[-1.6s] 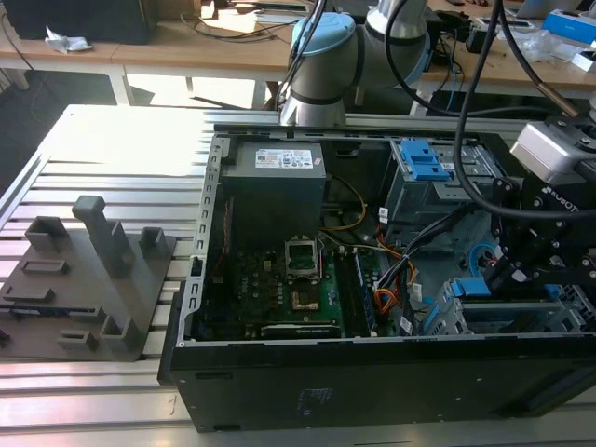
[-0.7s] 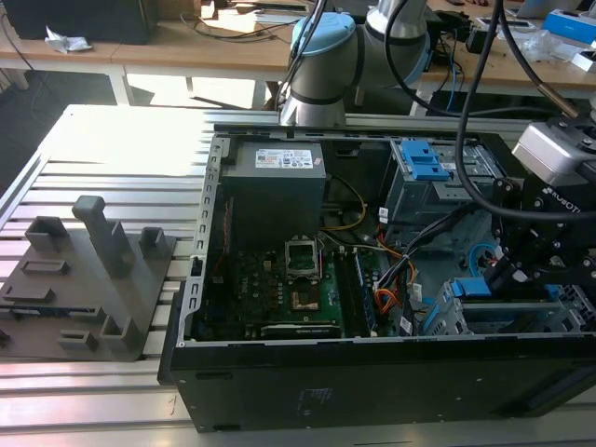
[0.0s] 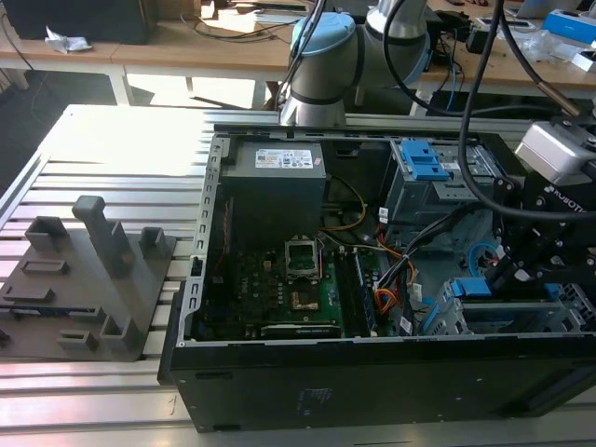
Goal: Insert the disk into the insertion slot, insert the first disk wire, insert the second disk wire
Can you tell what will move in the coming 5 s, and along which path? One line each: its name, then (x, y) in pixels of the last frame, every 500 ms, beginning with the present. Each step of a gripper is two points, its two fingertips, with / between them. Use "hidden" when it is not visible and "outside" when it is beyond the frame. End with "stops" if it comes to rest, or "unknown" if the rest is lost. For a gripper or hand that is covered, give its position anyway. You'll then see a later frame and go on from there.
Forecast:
gripper: (496, 277)/(499, 281) (494, 276)/(497, 280) (495, 281)/(498, 285) (494, 282)/(498, 286) (496, 282)/(499, 286) (496, 282)/(500, 286) (496, 276)/(505, 286) (502, 268)/(511, 278) (501, 264)/(510, 274) (514, 257)/(514, 258) (518, 251)/(519, 252)

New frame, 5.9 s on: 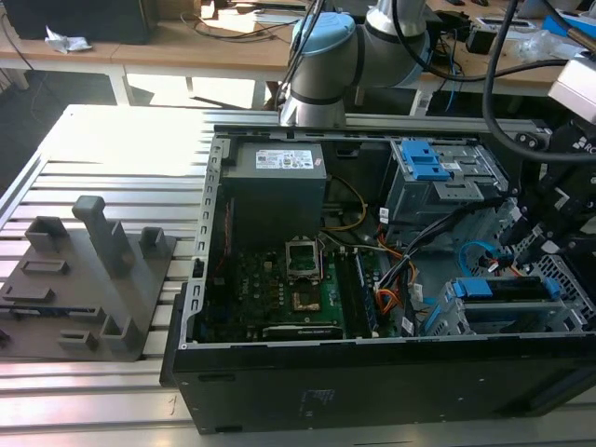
gripper: (509, 241)/(524, 257) (504, 240)/(518, 256) (498, 248)/(511, 263) (496, 251)/(510, 267) (501, 257)/(505, 261) (501, 257)/(505, 261) (506, 267)/(510, 272) (505, 270)/(509, 275) stops

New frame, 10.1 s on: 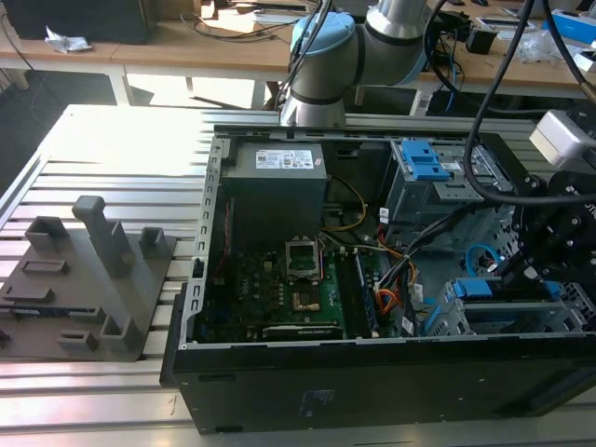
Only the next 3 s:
gripper: (506, 275)/(509, 280) (510, 266)/(516, 277) (514, 266)/(516, 268) (511, 269)/(511, 270) (512, 268)/(512, 269) (527, 250)/(527, 251) (530, 247)/(530, 247)

